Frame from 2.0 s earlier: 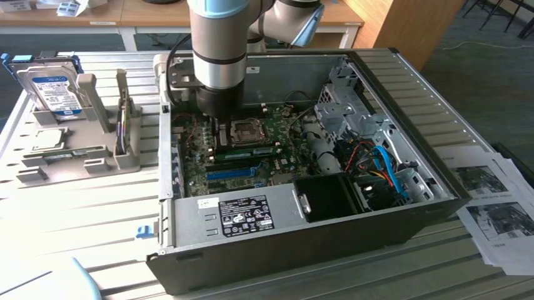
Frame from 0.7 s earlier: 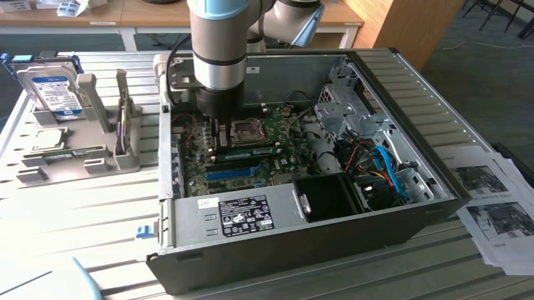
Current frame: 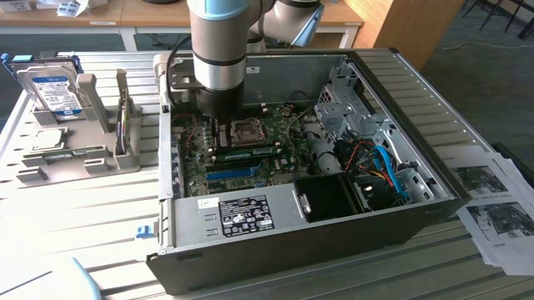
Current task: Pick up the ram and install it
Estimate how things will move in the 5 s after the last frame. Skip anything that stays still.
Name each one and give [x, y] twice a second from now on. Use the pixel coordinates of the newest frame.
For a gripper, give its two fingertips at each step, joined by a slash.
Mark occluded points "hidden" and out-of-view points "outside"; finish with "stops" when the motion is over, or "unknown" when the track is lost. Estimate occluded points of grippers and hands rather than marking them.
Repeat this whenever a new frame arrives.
gripper: [240, 170]/[240, 170] [240, 169]/[240, 169] [240, 167]/[240, 167] [240, 164]/[240, 164] [240, 161]/[240, 161] [240, 157]/[240, 157] [240, 154]/[240, 154] [240, 152]/[240, 152] [240, 149]/[240, 149] [240, 146]/[240, 146] [240, 142]/[240, 142]

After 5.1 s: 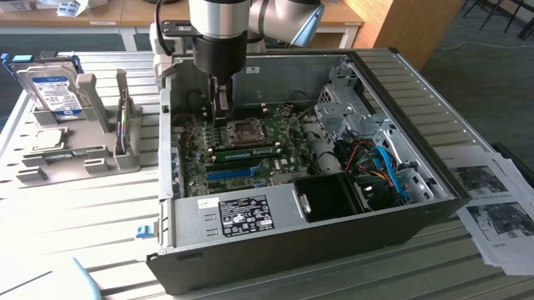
gripper: [240, 142]/[240, 142] [240, 138]/[240, 138] [240, 134]/[240, 134] [240, 132]/[240, 132] [240, 132]/[240, 132] [246, 132]/[246, 132] [253, 132]/[253, 132] [260, 133]/[260, 133] [266, 133]/[266, 133] [271, 133]/[271, 133] [276, 133]/[276, 133]

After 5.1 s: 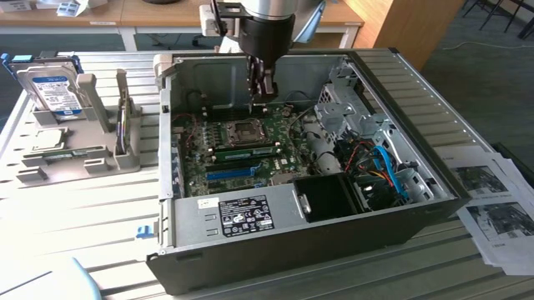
gripper: [277, 133]/[277, 133] [277, 133]/[277, 133] [277, 130]/[277, 130] [278, 126]/[278, 126] [278, 122]/[278, 122] stops

